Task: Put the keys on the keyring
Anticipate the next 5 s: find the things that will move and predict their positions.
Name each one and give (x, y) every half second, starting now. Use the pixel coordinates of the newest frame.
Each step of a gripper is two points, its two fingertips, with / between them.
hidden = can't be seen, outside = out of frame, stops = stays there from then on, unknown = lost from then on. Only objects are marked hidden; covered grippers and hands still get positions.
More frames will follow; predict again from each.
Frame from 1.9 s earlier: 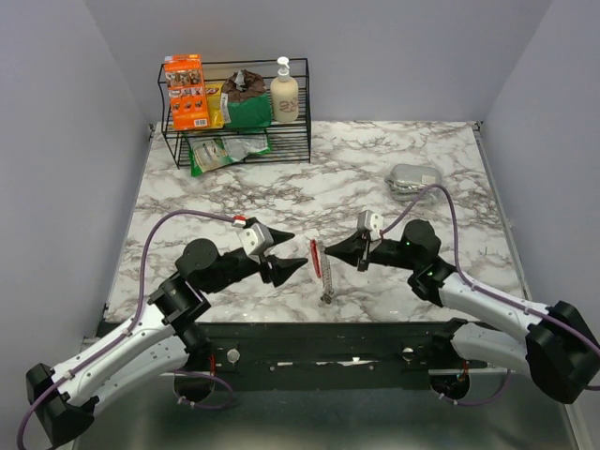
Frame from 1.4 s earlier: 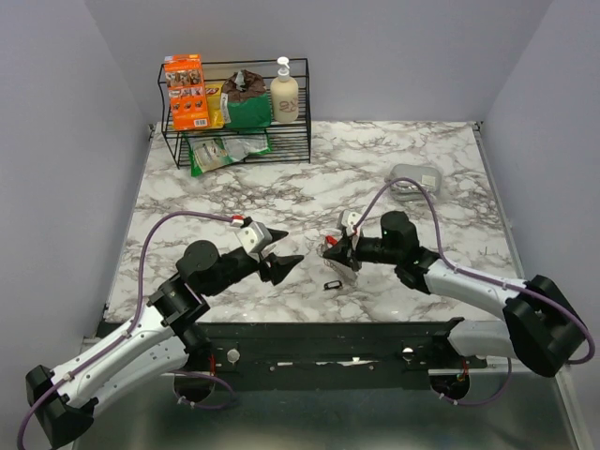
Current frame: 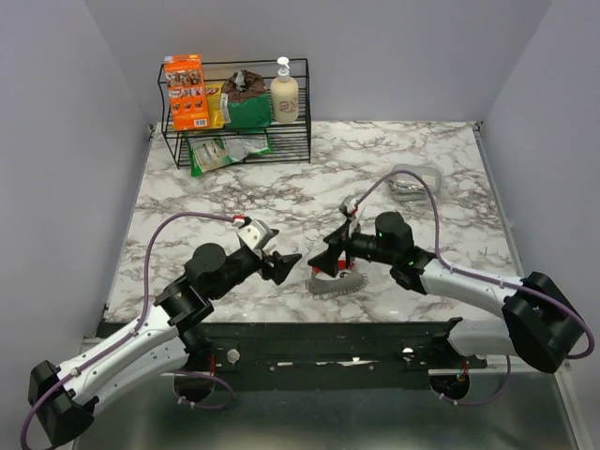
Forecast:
metal keyring holder with red handle: (337, 279) (337, 279) (337, 279) (337, 279) (337, 279) (335, 278) (326, 274) (307, 271) (299, 269) (309, 268) (315, 270)
robot's left gripper: (281, 232)/(301, 253) (278, 235)/(300, 248) (283, 244)/(301, 251) (283, 243)/(301, 250) (283, 243)/(301, 250) (283, 242)/(301, 250) (280, 238)/(298, 247) (284, 233)/(298, 249) (296, 240)/(300, 255) (302, 246)/(305, 258) (308, 253)/(309, 261)
robot's right gripper: (309, 260)/(323, 240) (309, 264)/(324, 251) (311, 280)/(318, 275) (310, 289)/(316, 285) (309, 287)/(312, 286) (310, 287)/(310, 287) (308, 274)/(308, 274) (307, 259)/(307, 259) (310, 252)/(310, 252) stops

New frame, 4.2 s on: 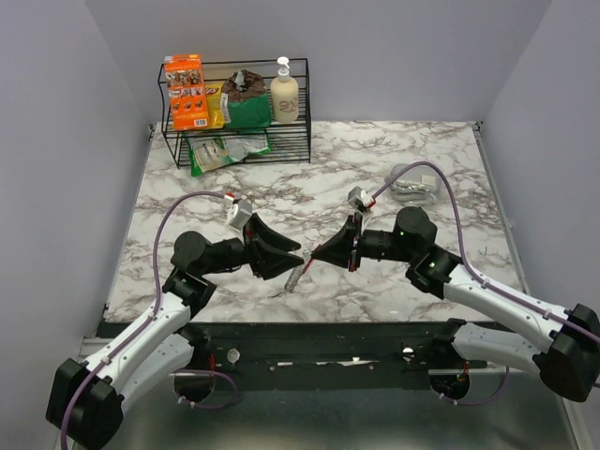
metal keyring holder with red handle: (299, 269) (315, 268) (316, 270) (312, 275) (306, 272) (309, 273) (309, 283) (311, 288) (309, 286) (313, 285) (314, 278)
robot's left gripper: (301, 245)/(303, 258) (303, 247)/(305, 258) (309, 256)/(309, 260) (309, 256)/(309, 256) (309, 253)/(309, 253) (310, 259)/(310, 259) (310, 269)/(310, 269) (312, 272)/(312, 272) (314, 271)/(314, 271) (314, 267)/(314, 267) (307, 237)/(316, 253)
robot's right gripper: (311, 254)/(311, 254) (313, 255)/(313, 255) (313, 256)/(313, 256) (313, 257)/(313, 257) (312, 268)/(315, 246) (317, 258)/(323, 232) (315, 274)/(313, 255) (315, 274)/(314, 257) (314, 269)/(314, 267) (314, 268)/(314, 268) (316, 261)/(316, 261)

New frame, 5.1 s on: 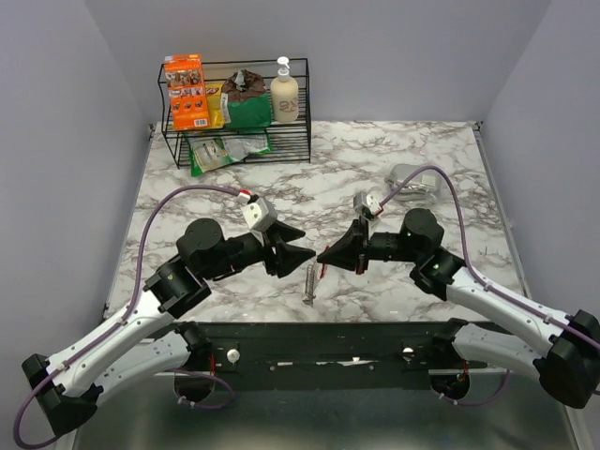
metal keyring holder with red handle: (314, 277) (325, 270) (323, 264) (322, 268) (323, 267) (321, 268) (320, 269) (314, 266) (299, 258) (284, 252) (258, 243)
robot's left gripper: (306, 234)/(315, 251) (304, 232)/(311, 248) (314, 237)/(316, 254) (318, 241)/(319, 255) (322, 245)/(322, 256) (323, 250)/(323, 250) (324, 251)/(324, 251) (317, 248)/(317, 248) (301, 244)/(301, 244) (280, 231)/(280, 231) (256, 222)/(256, 222)
robot's right gripper: (318, 258)/(318, 258) (329, 249)/(329, 249) (329, 246)/(329, 246) (328, 247)/(328, 247) (327, 248)/(327, 248) (326, 251)/(326, 251) (326, 251)/(326, 251) (331, 263)/(329, 234) (326, 252)/(334, 229) (318, 253)/(331, 235) (304, 248)/(320, 235)

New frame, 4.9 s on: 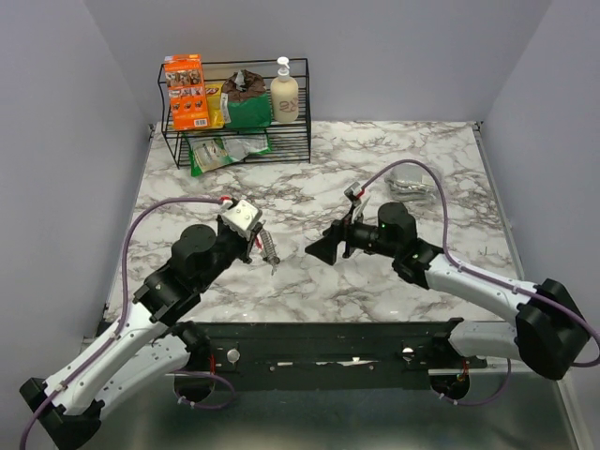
metal keyring holder with red handle: (266, 247) (226, 231) (206, 225) (204, 227) (205, 230) (204, 232) (204, 228) (218, 228) (233, 232) stops
small key with black head: (270, 257) (270, 257) (270, 257) (270, 257) (270, 257) (270, 257) (271, 258) (281, 267) stops
robot's left gripper: (262, 224)/(262, 224) (220, 211)/(220, 211) (195, 209)/(195, 209) (192, 209)/(192, 209) (192, 210)/(192, 210) (193, 211)/(193, 211) (193, 210)/(193, 210) (205, 210)/(205, 210) (232, 213)/(232, 213) (230, 211)/(230, 211) (227, 210)/(227, 210)
robot's right gripper: (306, 248)/(322, 234) (292, 242)/(309, 235) (267, 242)/(283, 237) (260, 254)/(275, 248) (260, 255)/(268, 251) (260, 257)/(264, 255) (263, 258)/(263, 258) (273, 256)/(273, 256) (290, 241)/(290, 241) (276, 257)/(290, 250) (274, 265)/(284, 260)

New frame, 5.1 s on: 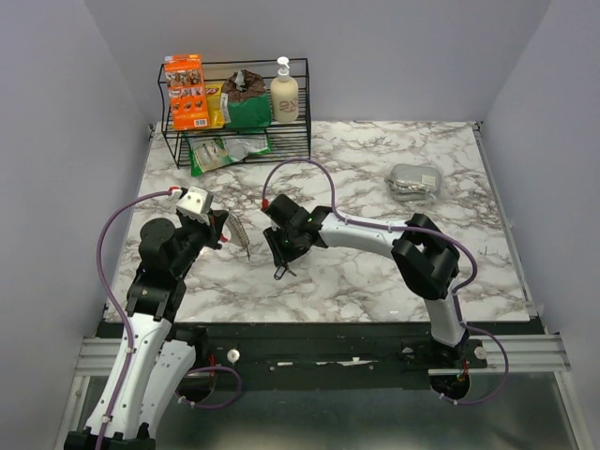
metal keyring holder with red handle: (234, 233) (234, 229) (237, 232) (254, 241) (269, 252) (281, 265) (291, 254) (287, 261) (289, 261) (293, 269) (292, 272)
small key with black head: (282, 272) (284, 272) (287, 269) (295, 261) (303, 254) (307, 252) (311, 248) (308, 259) (301, 263) stops
robot's left gripper: (227, 210)/(227, 210) (227, 210)/(227, 210) (226, 210)/(226, 210) (239, 216)/(239, 216) (267, 233)/(267, 233) (279, 247)/(279, 247) (291, 238)/(291, 238) (286, 242)/(286, 242) (287, 247)/(287, 247) (292, 253)/(292, 253) (292, 258)/(292, 258)
robot's right gripper: (276, 266)/(285, 261) (283, 266)/(283, 266) (291, 263)/(291, 263) (299, 256)/(299, 256) (303, 247)/(303, 247) (310, 247)/(310, 247) (313, 243)/(313, 243) (309, 256)/(309, 256) (301, 259)/(301, 259) stops

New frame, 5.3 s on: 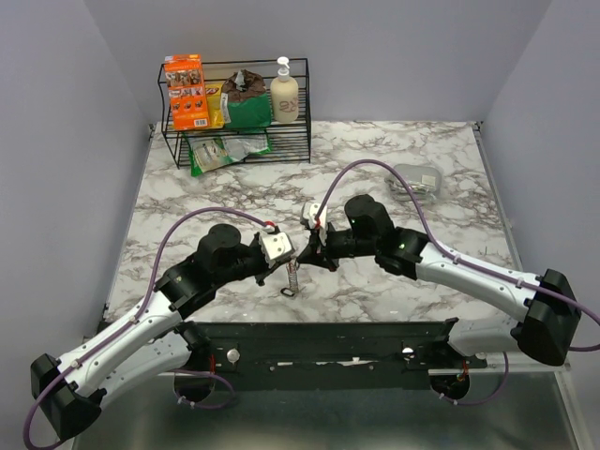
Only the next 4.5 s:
metal keyring holder with red handle: (292, 274) (291, 275) (291, 274) (291, 274) (292, 275) (306, 276) (316, 276) stops
small key with black head: (297, 263) (297, 264) (297, 263) (296, 262) (297, 261) (310, 261) (321, 261) (321, 265) stops
robot's left gripper: (292, 258)/(292, 258) (292, 259)/(292, 259) (290, 259)/(290, 259) (289, 259)/(289, 259) (290, 259)/(290, 259) (305, 254)/(305, 254) (316, 259)/(316, 259) stops
robot's right gripper: (298, 260)/(298, 260) (297, 259)/(297, 259) (297, 258)/(297, 258) (297, 258)/(297, 258) (298, 262)/(305, 238) (317, 268)/(324, 231) (323, 275)/(323, 244) (317, 269)/(317, 249) (317, 265)/(317, 253) (317, 262)/(317, 262)

